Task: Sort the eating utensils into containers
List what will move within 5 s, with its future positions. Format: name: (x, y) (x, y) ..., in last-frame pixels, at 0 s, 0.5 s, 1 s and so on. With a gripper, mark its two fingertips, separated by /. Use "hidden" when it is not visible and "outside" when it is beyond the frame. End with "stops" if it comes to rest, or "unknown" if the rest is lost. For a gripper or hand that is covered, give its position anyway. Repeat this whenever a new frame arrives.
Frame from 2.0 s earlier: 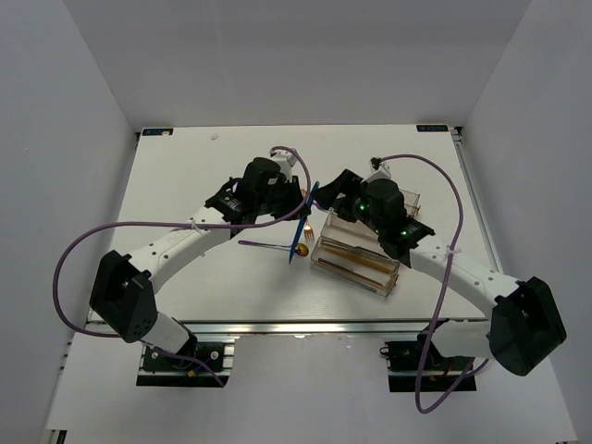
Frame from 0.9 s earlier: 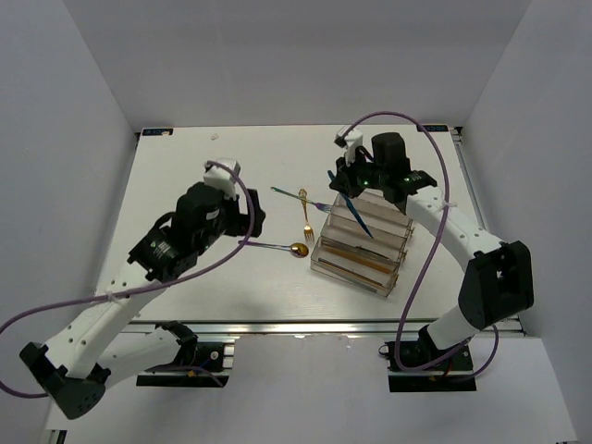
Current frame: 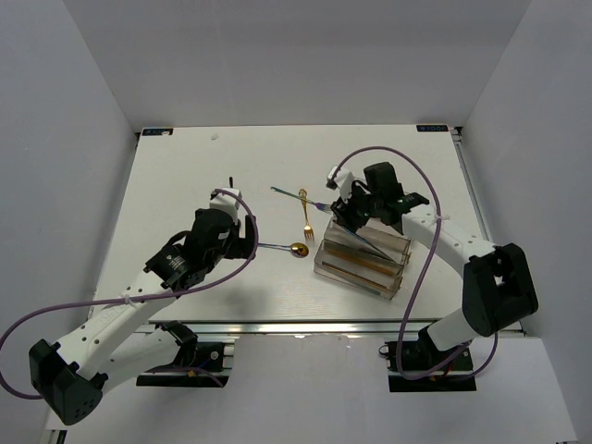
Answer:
iridescent spoon with gold bowl: (277, 247) (277, 247) (277, 247) (277, 247) (276, 248) (285, 201) (357, 202) (372, 212) (366, 217) stops
robot's left gripper: (222, 234)/(254, 239) (182, 234)/(214, 226) (156, 237)/(188, 222) (164, 234)/(196, 222) (166, 234)/(199, 223) (166, 233)/(198, 222) (168, 233)/(200, 222) (171, 231)/(203, 221) (180, 229)/(211, 220) (200, 197)/(231, 188) (191, 212)/(223, 207)
robot's right gripper: (336, 222)/(345, 209) (307, 206)/(324, 186) (263, 235)/(267, 223) (274, 248)/(277, 238) (278, 250)/(278, 250) (291, 201)/(291, 201) (363, 206)/(363, 206) (376, 213)/(377, 212) (367, 209)/(383, 186) (348, 190)/(353, 184) (319, 187)/(319, 187)

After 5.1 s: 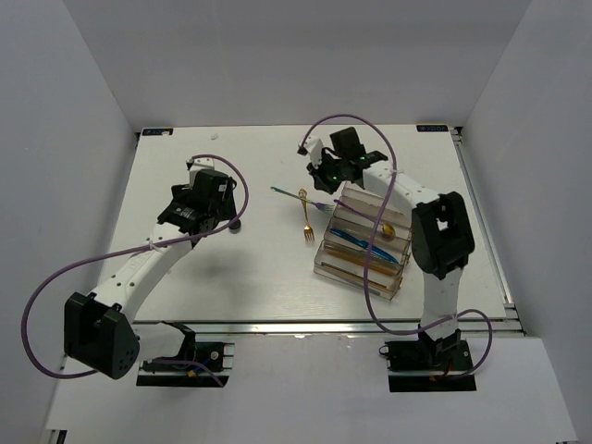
iridescent spoon with gold bowl: (366, 217) (366, 217) (367, 217) (367, 217) (367, 218) (368, 222) (370, 228) stops
robot's left gripper: (191, 212)/(223, 207) (191, 211)/(223, 207) (191, 212)/(223, 207) (191, 212)/(223, 207) (191, 211)/(223, 207) (191, 211)/(223, 207) (191, 212)/(223, 207) (202, 196)/(231, 189) (217, 205)/(235, 203) (226, 206)/(234, 204) (235, 219)/(235, 219)
robot's right gripper: (316, 187)/(317, 187) (325, 202)/(325, 202) (331, 205)/(331, 205) (340, 205)/(342, 202) (345, 210)/(349, 205) (352, 208)/(352, 208) (353, 215)/(362, 203) (346, 170)/(372, 160) (349, 195)/(369, 187) (346, 197)/(364, 189) (342, 199)/(360, 190)

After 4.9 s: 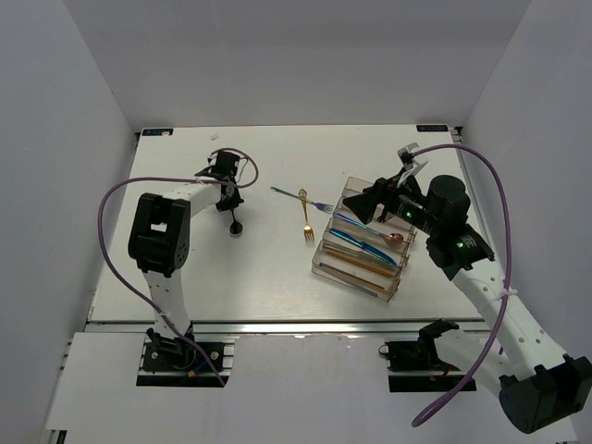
black spoon: (232, 209) (244, 228) (270, 227) (275, 221) (329, 197) (371, 208) (381, 228) (376, 229) stops
robot's left gripper: (232, 209)/(232, 209) (244, 224)/(244, 224) (272, 221)/(272, 221) (278, 216)/(278, 216) (244, 209)/(270, 208) (221, 227)/(251, 228) (221, 228)/(250, 229) (207, 228)/(238, 225) (186, 229)/(218, 222) (187, 231)/(219, 225) (190, 232)/(222, 227)
robot's right gripper: (344, 199)/(362, 190) (333, 195)/(348, 193) (278, 183)/(295, 184) (272, 188)/(282, 188) (305, 174)/(305, 174) (345, 190)/(345, 190) (354, 212)/(355, 209) (340, 200)/(358, 179) (299, 148)/(308, 139) (312, 196)/(317, 188) (309, 203)/(314, 194)

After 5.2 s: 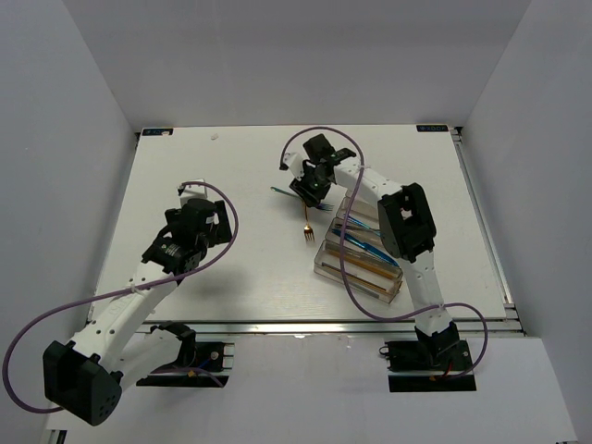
iridescent fork: (303, 199) (298, 191) (292, 184) (308, 171) (362, 183) (384, 189) (383, 197) (380, 211) hidden hidden hidden
robot's right gripper: (308, 205)/(313, 196) (308, 200)/(309, 198) (302, 203)/(302, 203) (309, 171)/(309, 171) (374, 201)/(374, 201) (388, 192)/(388, 192) (390, 200)/(390, 200) (383, 205)/(398, 183) (315, 166)/(336, 144) (281, 205)/(297, 197) (298, 209)/(309, 206)

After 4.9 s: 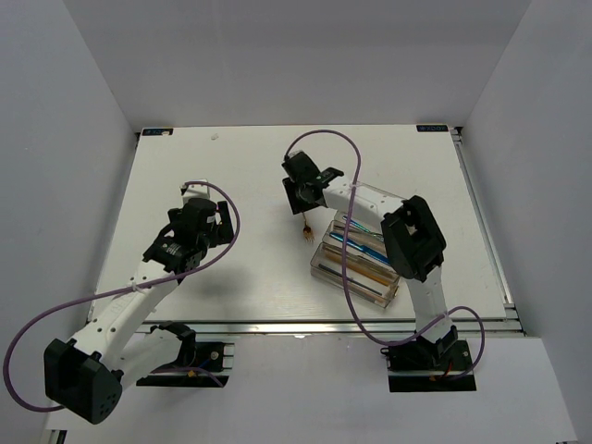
gold fork: (304, 216) (304, 216) (303, 215) (269, 203) (348, 153) (388, 205) (392, 193) (381, 212) stops
robot's left gripper: (194, 232)/(226, 228) (194, 232)/(226, 227) (194, 232)/(226, 227) (192, 231)/(224, 226) (191, 231)/(223, 225) (192, 232)/(224, 227) (193, 233)/(224, 228) (193, 233)/(225, 228) (178, 231)/(210, 223) (129, 225)/(162, 203) (126, 240)/(158, 218)
robot's right gripper: (297, 209)/(308, 205) (303, 220)/(312, 217) (303, 218)/(303, 218) (260, 210)/(260, 210) (354, 158)/(354, 158) (393, 205)/(393, 205) (393, 191)/(394, 191) (382, 201)/(400, 181) (371, 163)/(400, 152) (416, 206)/(451, 206) (418, 225)/(453, 225)

